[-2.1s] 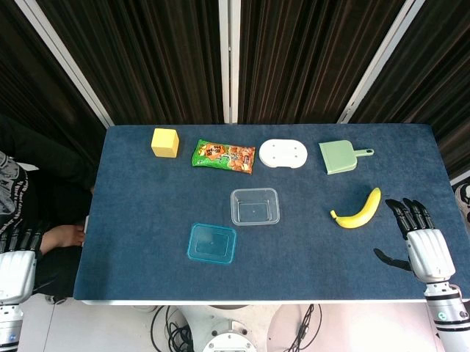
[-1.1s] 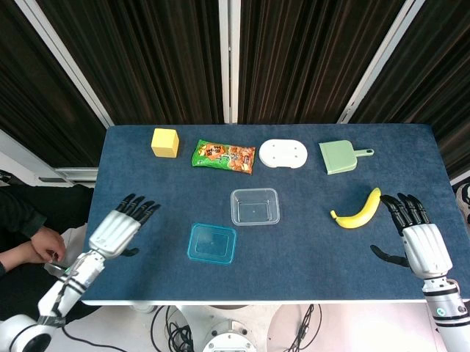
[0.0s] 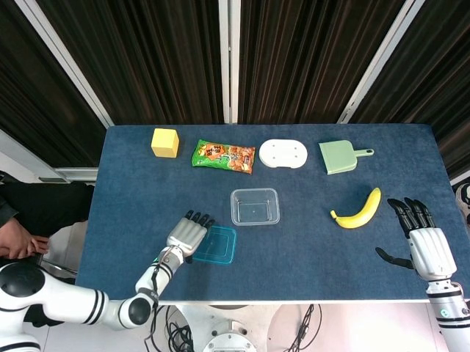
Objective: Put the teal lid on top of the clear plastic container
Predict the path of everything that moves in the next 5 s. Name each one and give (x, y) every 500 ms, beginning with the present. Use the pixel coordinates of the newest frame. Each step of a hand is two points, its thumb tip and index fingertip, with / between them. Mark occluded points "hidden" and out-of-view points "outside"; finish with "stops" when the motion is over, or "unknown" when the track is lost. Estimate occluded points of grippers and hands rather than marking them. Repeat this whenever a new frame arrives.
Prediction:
teal plastic lid: (212, 243) (213, 244) (216, 246) (232, 255) (233, 239) (218, 226) (229, 216) (251, 202) stops
left robot hand: (190, 263)/(214, 221) (192, 265)/(216, 223) (194, 266)/(218, 225) (207, 272)/(236, 232) (209, 256)/(237, 217) (196, 245)/(220, 204) (205, 232)/(231, 193) (224, 212)/(258, 179) (229, 209)/(262, 179) stops
right robot hand: (376, 248)/(388, 199) (377, 248)/(390, 200) (378, 249)/(391, 200) (379, 251)/(393, 203) (383, 252)/(397, 203) (383, 252)/(397, 204) (384, 254)/(399, 206) (388, 256)/(404, 207) (391, 257)/(409, 208) stops
human hand: (13, 257)/(24, 257) (16, 256)/(27, 255) (17, 254)/(29, 253) stops

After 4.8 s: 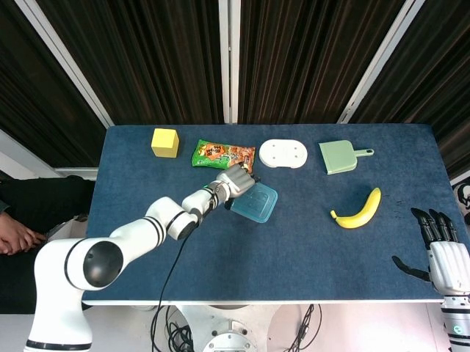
left robot hand: (228, 209)/(260, 179) (226, 208)/(258, 180) (228, 210)/(261, 175) (220, 215)/(250, 181) (220, 217)/(248, 184) (216, 222)/(246, 187) (206, 235)/(236, 203) (205, 236)/(235, 204) (219, 241)/(252, 211) (226, 243)/(259, 213) (218, 235)/(245, 203)
right robot hand: (393, 257)/(412, 209) (394, 257)/(413, 210) (394, 258)/(413, 210) (392, 259)/(412, 211) (392, 260)/(412, 212) (391, 259)/(411, 211) (386, 257)/(403, 209) (386, 257)/(402, 209) (388, 259)/(405, 211) stops

